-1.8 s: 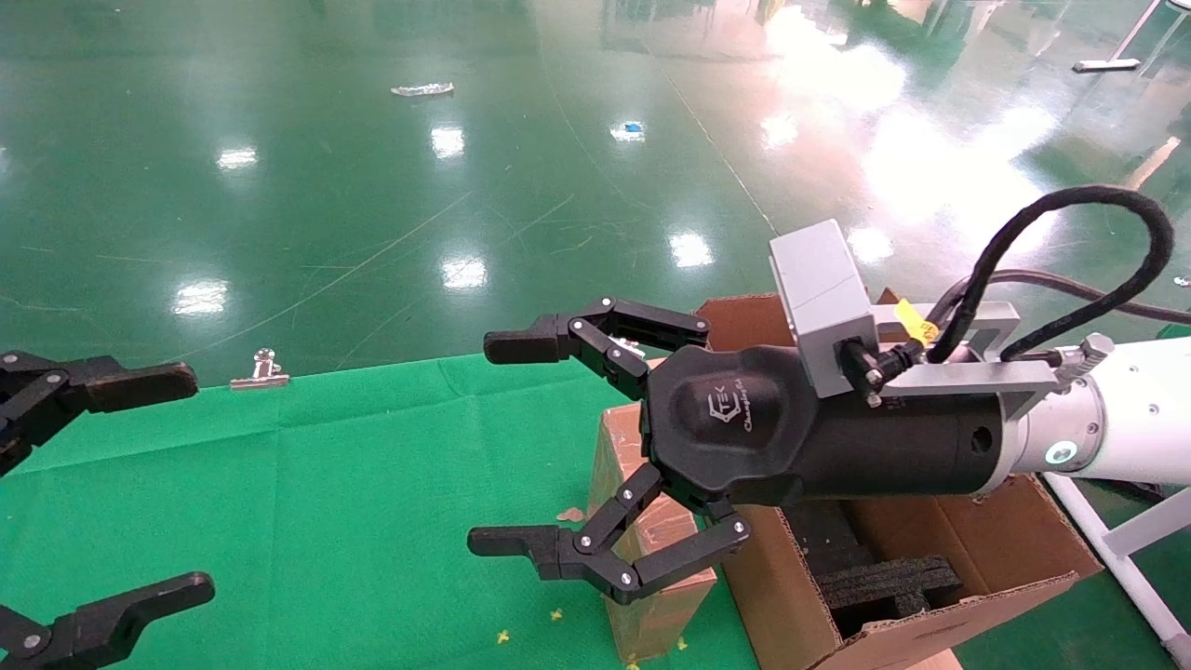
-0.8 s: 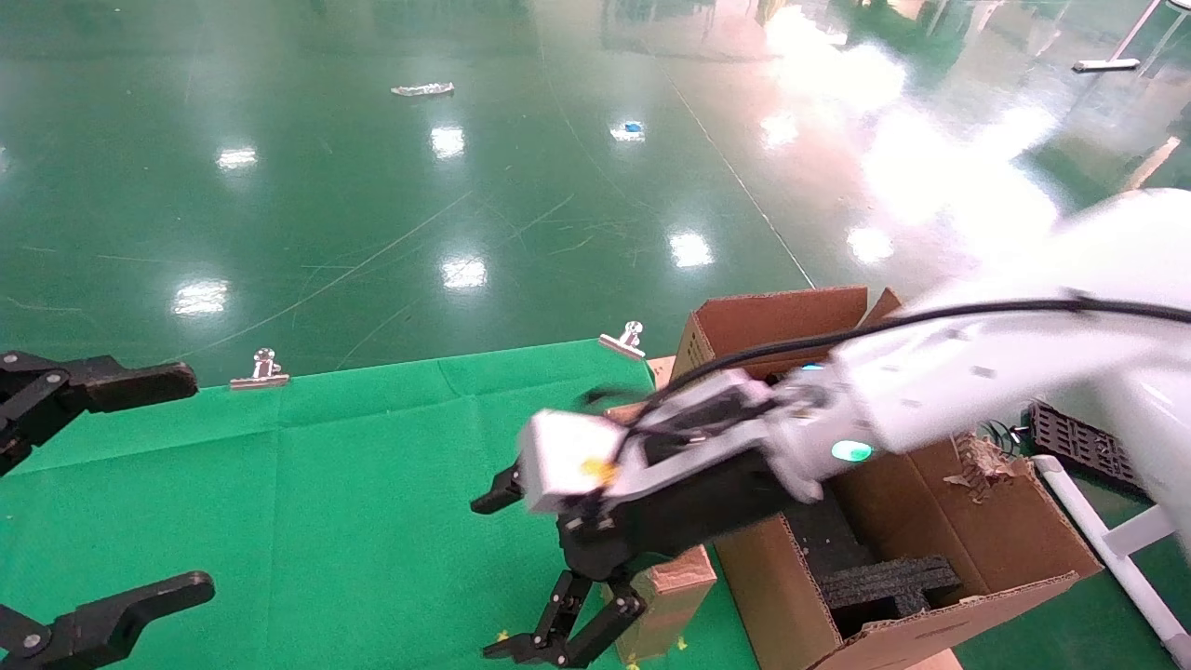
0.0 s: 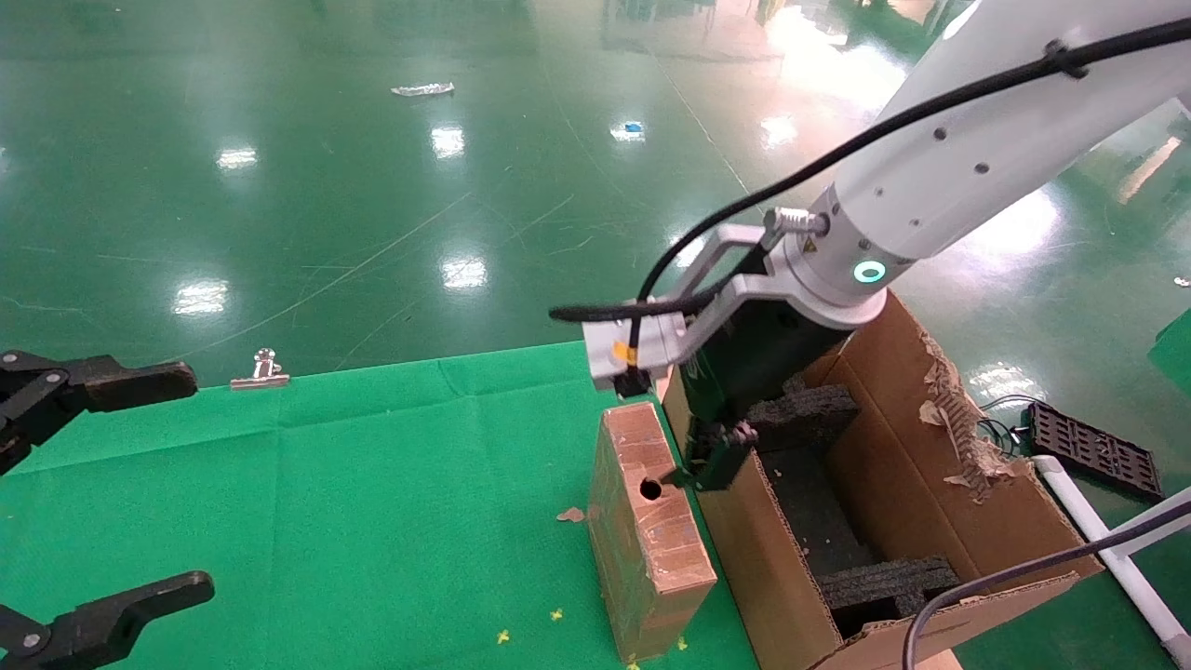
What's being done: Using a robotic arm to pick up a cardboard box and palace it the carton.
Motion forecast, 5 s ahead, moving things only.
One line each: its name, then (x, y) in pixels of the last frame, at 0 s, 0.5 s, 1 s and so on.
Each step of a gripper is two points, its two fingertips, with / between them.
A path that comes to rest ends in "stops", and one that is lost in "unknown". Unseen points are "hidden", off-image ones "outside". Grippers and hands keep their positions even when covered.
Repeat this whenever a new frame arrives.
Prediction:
small brown cardboard box: (648, 530) (648, 530) (648, 530) (648, 530) (653, 529) (692, 451) (750, 321) (808, 191) (852, 202) (884, 306) (917, 411)
robot's left gripper: outside/(43, 471) outside/(43, 471) outside/(43, 471) outside/(43, 471) outside/(43, 471) (66, 660)/(58, 480) (92, 611)/(86, 505) (103, 568)/(101, 537) (104, 557)/(103, 547) (104, 560)/(102, 544) (100, 586)/(96, 522)
robot's right gripper: (653, 507)/(632, 420) (675, 545)/(653, 457) (655, 524)/(683, 452) (627, 529)/(679, 483) (636, 539)/(687, 491) (651, 550)/(693, 508) (653, 481)/(674, 461) (726, 236)/(739, 228) (910, 272)/(924, 267) (940, 385)/(954, 381) (950, 437)/(964, 434)

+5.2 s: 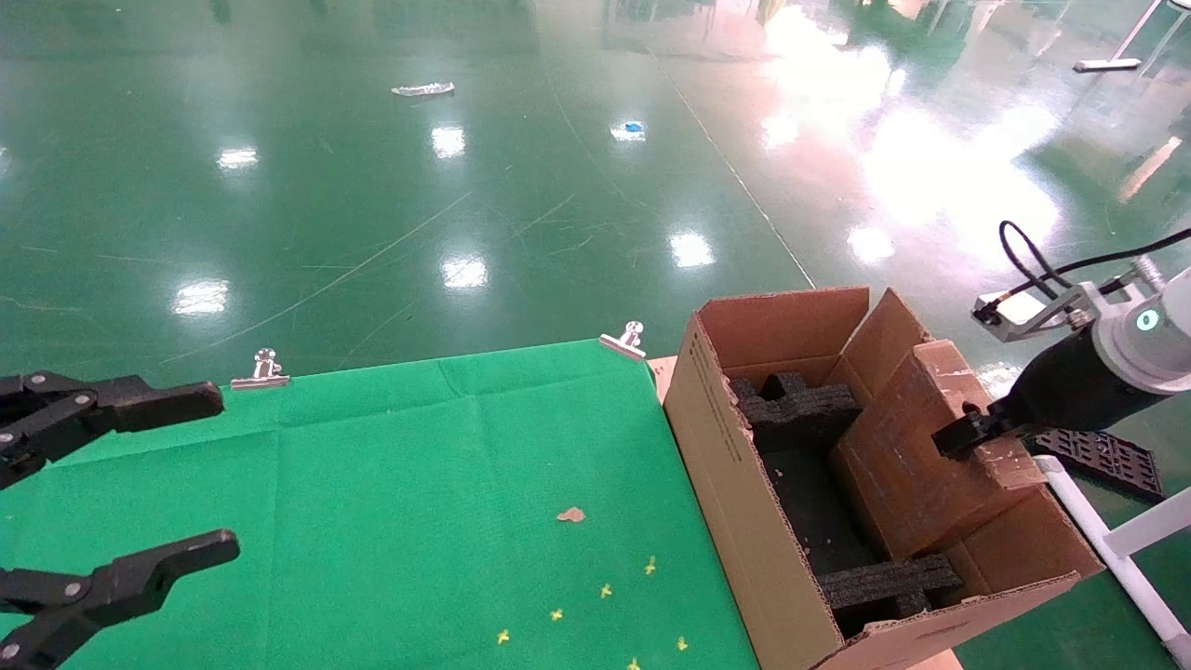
small brown cardboard box: (930, 452) (914, 462) (899, 472) (883, 482) (871, 491) (858, 501) stops
robot's left gripper: (94, 607)/(88, 508) (65, 661)/(58, 479) outside/(43, 471) stops
robot's right gripper: (947, 449)/(961, 446) (909, 473)/(921, 470) (890, 492)/(900, 489) (893, 493)/(907, 489) (885, 490)/(916, 481) (873, 431)/(923, 415) (875, 264)/(933, 238) (818, 249)/(868, 217) (676, 309)/(712, 266) (573, 373)/(599, 309) (510, 454)/(526, 350)

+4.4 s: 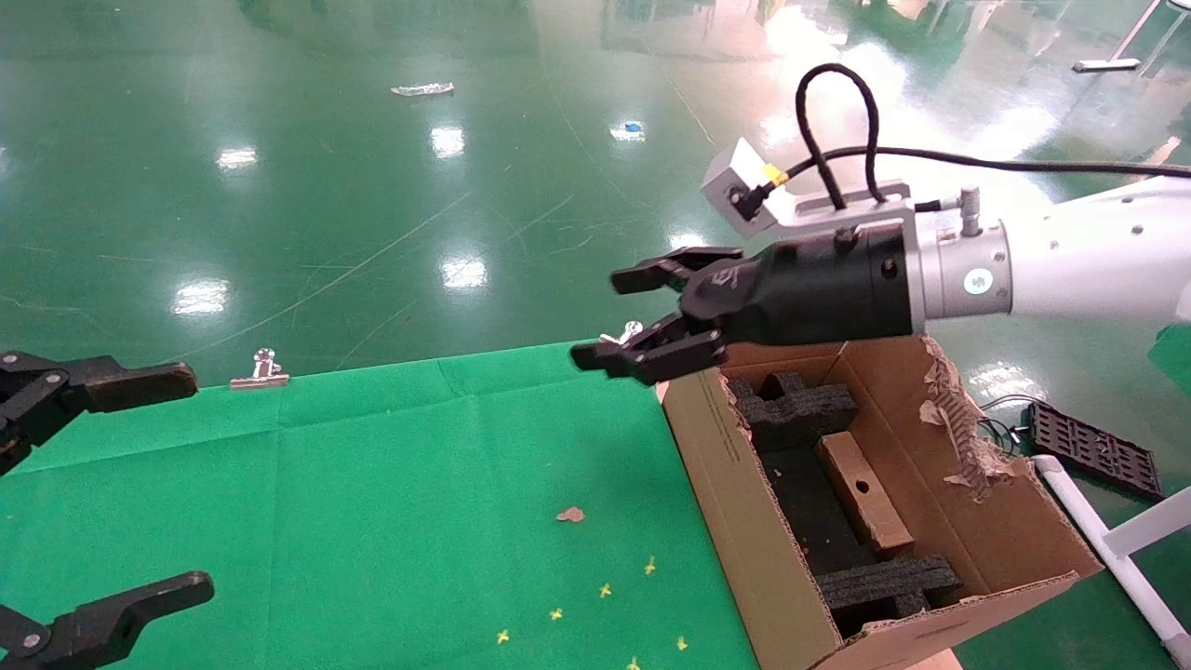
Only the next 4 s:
robot's right gripper: (590, 359)/(618, 301) (519, 435)/(537, 341) (496, 538)/(502, 389) (497, 554)/(501, 397) (497, 546)/(502, 393) stops

